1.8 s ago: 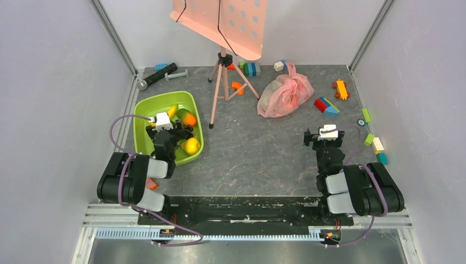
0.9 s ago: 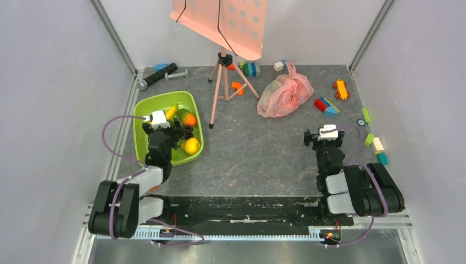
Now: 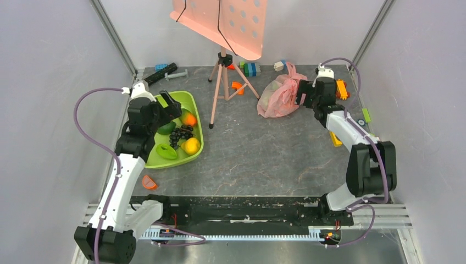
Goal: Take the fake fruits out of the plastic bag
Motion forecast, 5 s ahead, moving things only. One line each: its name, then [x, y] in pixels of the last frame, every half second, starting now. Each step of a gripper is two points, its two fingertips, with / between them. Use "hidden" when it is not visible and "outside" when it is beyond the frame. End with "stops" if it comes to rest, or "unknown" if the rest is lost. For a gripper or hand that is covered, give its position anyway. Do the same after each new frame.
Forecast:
pink plastic bag: [285, 95] [285, 95] [283, 95] [283, 103] [283, 127] [279, 147] [268, 155] [265, 157] stops
robot's left gripper: [160, 113]/[179, 104] [161, 130]/[180, 126] [160, 132]/[180, 128] [161, 132]/[181, 129] [170, 132]/[189, 131] [176, 133]/[193, 132] [177, 133]/[194, 133] [180, 133]/[197, 133] [214, 140]/[231, 147] [235, 142]/[251, 154] [242, 141]/[255, 157]
robot's right gripper: [298, 97]/[317, 99] [287, 84]/[302, 87] [285, 88]/[292, 90] [293, 90]/[296, 91] [295, 110]/[298, 110] [285, 137]/[290, 138] [259, 147]/[272, 151] [257, 138]/[277, 140] [286, 131]/[309, 131] [289, 137]/[309, 132] [279, 150]/[293, 139]

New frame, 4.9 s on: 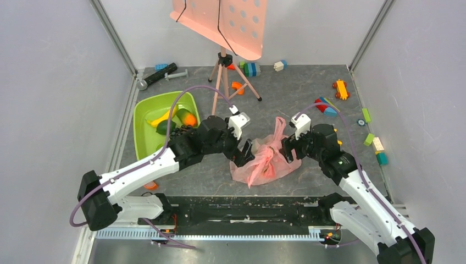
robot's left gripper: [241, 142]/[254, 157] [244, 145]/[256, 160] [246, 147]/[258, 161] [252, 149]/[262, 162] [254, 152]/[260, 160] [256, 152]/[257, 153] [247, 149]/[247, 149] [232, 148]/[232, 148] [224, 143]/[226, 144] [237, 143]/[248, 164] [252, 144]/[253, 167]
robot's right gripper: [280, 150]/[294, 139] [279, 154]/[291, 142] [278, 156]/[287, 147] [279, 155]/[282, 151] [279, 153]/[280, 153] [283, 150]/[283, 150] [292, 146]/[292, 146] [298, 144]/[298, 144] [285, 140]/[297, 135] [283, 133]/[298, 127] [283, 135]/[298, 128]

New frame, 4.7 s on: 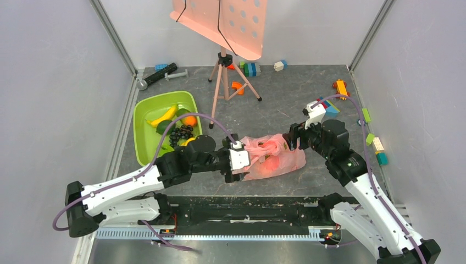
robot's left gripper: [245, 146]/[249, 171] [256, 146]/[255, 167] [256, 142]/[256, 157] [254, 151]/[254, 151] [251, 153]/[251, 153] [252, 153]/[252, 153] [246, 146]/[246, 146] [234, 142]/[234, 142] [224, 140]/[234, 148] [234, 123]/[252, 138] [238, 107]/[259, 121]
robot's right gripper: [283, 134]/[298, 128] [284, 136]/[298, 129] [282, 137]/[296, 130] [275, 144]/[288, 134] [270, 145]/[279, 131] [269, 147]/[272, 137] [274, 132]/[274, 132] [278, 130]/[278, 130] [283, 131]/[283, 131] [281, 134]/[281, 134] [281, 135]/[281, 135]

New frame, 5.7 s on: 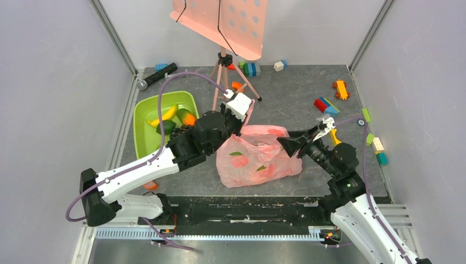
pink plastic bag: [258, 154] [258, 153] [258, 153] [258, 153] [257, 152] [249, 144] [250, 134] [245, 145] [245, 149] stops
robot's left gripper: [247, 110]/[247, 110] [250, 109]/[250, 109] [250, 110]/[250, 110] [250, 111]/[250, 111] [246, 109]/[246, 109] [224, 94]/[225, 95] [216, 92]/[216, 92] [213, 101]/[221, 105] [226, 98]/[239, 111] [233, 106]/[245, 125] [237, 100]/[248, 124]
robot's right gripper: [278, 137]/[285, 132] [272, 140]/[284, 117] [262, 144]/[267, 120] [247, 142]/[250, 123] [253, 125]/[253, 125] [267, 100]/[267, 100] [284, 91]/[284, 91] [284, 109]/[285, 109] [279, 114]/[279, 114] [276, 115]/[276, 115] [274, 118]/[274, 118]

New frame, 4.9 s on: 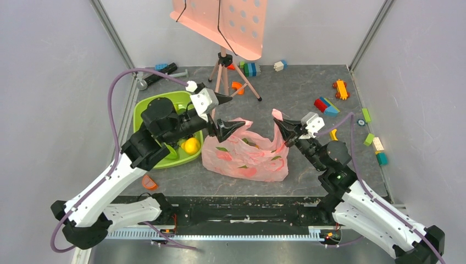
pink plastic bag: [245, 152] [245, 152] [245, 152] [245, 151] [247, 136] [244, 129] [241, 135] [240, 138] [239, 141] [237, 144] [238, 148]
green fake fruit: [246, 144] [246, 144] [246, 144] [246, 144] hidden [243, 123] [241, 131] [239, 133] [238, 137] [237, 139] hidden
orange fake fruit: hidden [257, 149] [257, 149] [257, 149] hidden [261, 129] [260, 134] [258, 136] hidden hidden hidden
robot's left gripper: [233, 99]/[245, 121] [246, 105]/[254, 130] [250, 111]/[256, 130] [255, 115]/[255, 116] [237, 83]/[237, 83] [231, 86]/[231, 86] [221, 100]/[221, 100] [219, 103]/[219, 103] [217, 108]/[217, 108] [210, 127]/[210, 127] [202, 137]/[202, 137]
robot's right gripper: [274, 117]/[274, 117] [273, 119]/[273, 119] [272, 120]/[272, 120] [272, 119]/[272, 119] [274, 90]/[274, 90] [280, 101]/[282, 100] [272, 112]/[290, 100] [255, 83]/[258, 80] [222, 115]/[222, 115] [247, 148]/[248, 148] [261, 163]/[262, 163]

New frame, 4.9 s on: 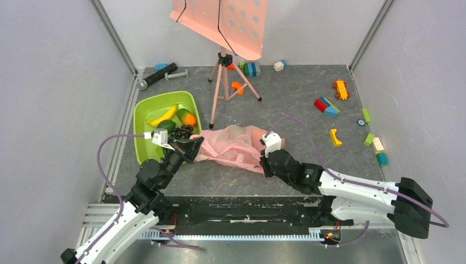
robot's left gripper: [203, 136]/[203, 136] [203, 142]/[203, 142] [205, 142]/[205, 142] [205, 141]/[205, 141] [204, 141]/[204, 141] [204, 141]/[204, 141] [203, 141]/[203, 141] [196, 140]/[208, 140] [192, 108]/[203, 111] [250, 147]/[250, 147] [248, 163]/[248, 163]
robot's right gripper: [260, 161]/[260, 161] [261, 162]/[261, 162] [242, 155]/[242, 155] [236, 148]/[237, 148] [239, 140]/[240, 140] [234, 141]/[235, 141] [235, 164]/[236, 164] [236, 165]/[241, 161] [234, 156]/[241, 152] [245, 142]/[245, 142] [247, 145]/[253, 143]

